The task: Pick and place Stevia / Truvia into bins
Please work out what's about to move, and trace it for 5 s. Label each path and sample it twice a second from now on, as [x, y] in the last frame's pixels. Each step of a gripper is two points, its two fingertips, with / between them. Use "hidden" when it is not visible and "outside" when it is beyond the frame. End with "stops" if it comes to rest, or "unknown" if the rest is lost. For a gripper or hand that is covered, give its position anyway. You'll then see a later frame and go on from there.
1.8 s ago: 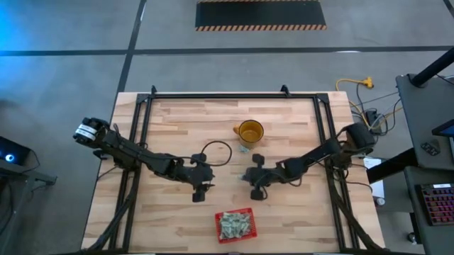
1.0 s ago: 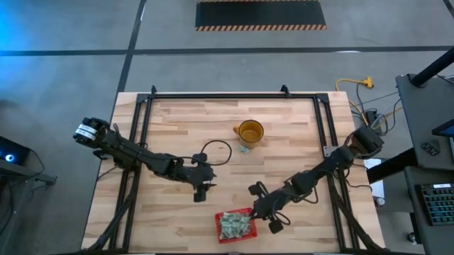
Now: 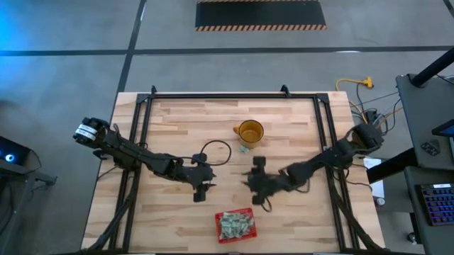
robot's right gripper: [242, 182]/[242, 176] [240, 161]/[242, 157] [240, 156]/[242, 151] [240, 161]/[241, 155] [239, 165]/[237, 161] [243, 157]/[240, 154] [243, 152]/[241, 148] [246, 152]/[245, 149] [246, 154]/[246, 154] [244, 170]/[244, 170] [243, 211]/[243, 211]

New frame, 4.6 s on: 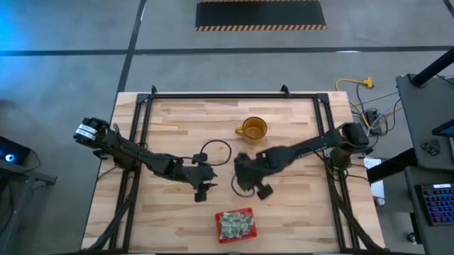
robot's left gripper: [217, 176]/[217, 183] [217, 176]/[217, 183] [218, 176]/[218, 183] [224, 177]/[223, 184] [233, 161]/[233, 168] [235, 140]/[235, 148] [213, 132]/[214, 140] [191, 136]/[191, 144] [189, 140]/[189, 148] [190, 143]/[190, 151] [183, 142]/[183, 150]
robot's right gripper: [245, 181]/[245, 181] [242, 216]/[242, 216] [245, 224]/[243, 222] [250, 221]/[246, 215] [265, 181]/[263, 175] [283, 162]/[282, 156] [288, 151]/[287, 145] [287, 149]/[286, 144] [285, 151]/[284, 146] [286, 152]/[285, 148] [287, 154]/[287, 150]

